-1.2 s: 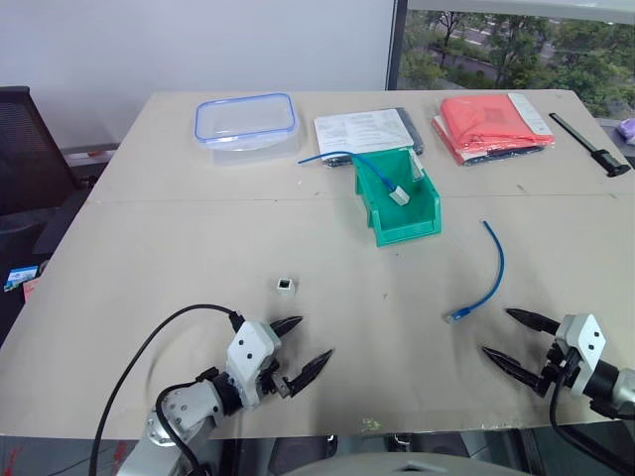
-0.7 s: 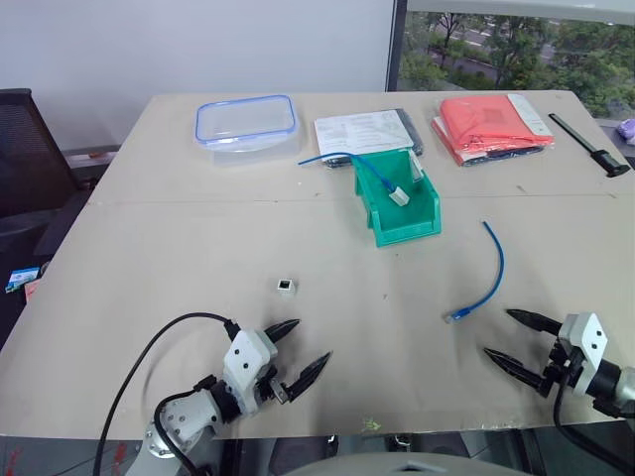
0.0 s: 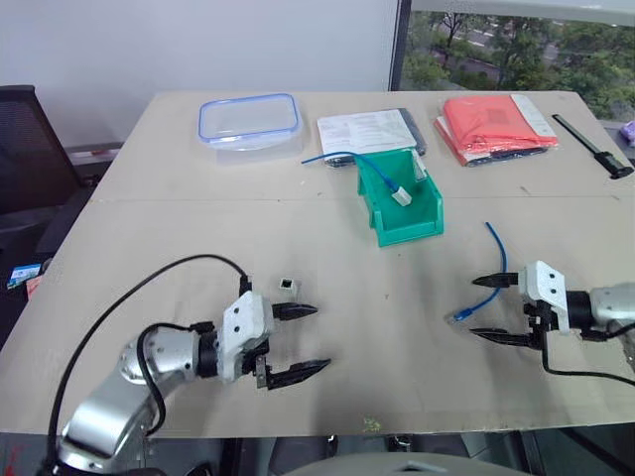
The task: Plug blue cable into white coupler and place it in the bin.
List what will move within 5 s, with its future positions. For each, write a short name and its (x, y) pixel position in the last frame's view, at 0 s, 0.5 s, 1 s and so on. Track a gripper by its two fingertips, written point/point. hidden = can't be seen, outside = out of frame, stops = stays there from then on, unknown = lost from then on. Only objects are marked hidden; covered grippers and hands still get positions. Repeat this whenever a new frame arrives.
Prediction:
blue network cable: (495, 281) (496, 283) (476, 282) (440, 267) (442, 268) (450, 266) (465, 253) (481, 241) (496, 234) (497, 225) (496, 217)
left gripper: (319, 310)/(331, 360) (337, 285)/(348, 340) (342, 269)/(353, 321) (361, 255)/(372, 300) (385, 266)/(391, 305) (396, 266)/(400, 302) (412, 260)/(416, 283) (428, 253)/(431, 264) (421, 249)/(428, 254) (321, 243)/(350, 255) (246, 269)/(292, 286)
right gripper: (471, 282)/(468, 330) (459, 300)/(463, 323) (431, 287)/(432, 301) (424, 265)/(418, 296) (466, 270)/(449, 313) (475, 266)/(456, 308) (462, 254)/(449, 284) (449, 242)/(442, 260) (444, 235)/(440, 241) (448, 227)/(444, 233) (449, 221)/(446, 227)

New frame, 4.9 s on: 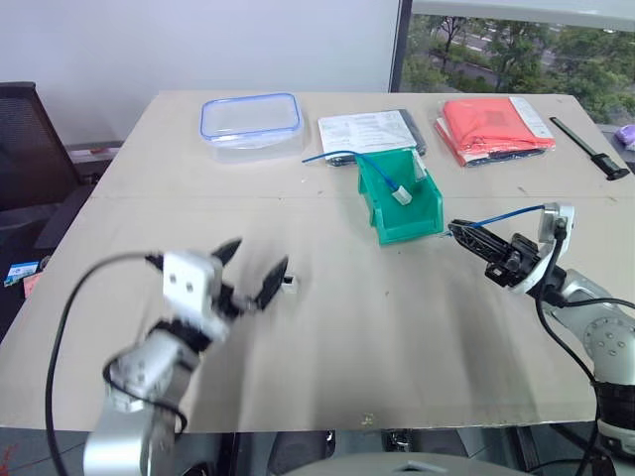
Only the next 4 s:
blue network cable: (499, 218) (488, 217) (477, 217) (466, 217) (449, 225) (442, 227) (434, 226) (423, 223) (440, 173)
white coupler: (289, 284) (307, 277) (331, 268) (354, 259) (385, 282) (388, 281) (387, 281) (383, 277) (385, 235)
left gripper: (241, 238)/(288, 256) (278, 264)/(313, 279) (317, 259)/(339, 271) (357, 253)/(365, 263) (391, 277)/(394, 292) (394, 278)/(397, 293) (393, 278)/(397, 294) (390, 274)/(394, 290) (376, 243)/(387, 266)
right gripper: (451, 221)/(447, 227) (437, 226)/(432, 233) (421, 233)/(416, 241) (405, 239)/(400, 249) (388, 258)/(386, 268) (388, 266)/(387, 277) (383, 271)/(384, 283) (379, 265)/(379, 276) (385, 215)/(383, 225)

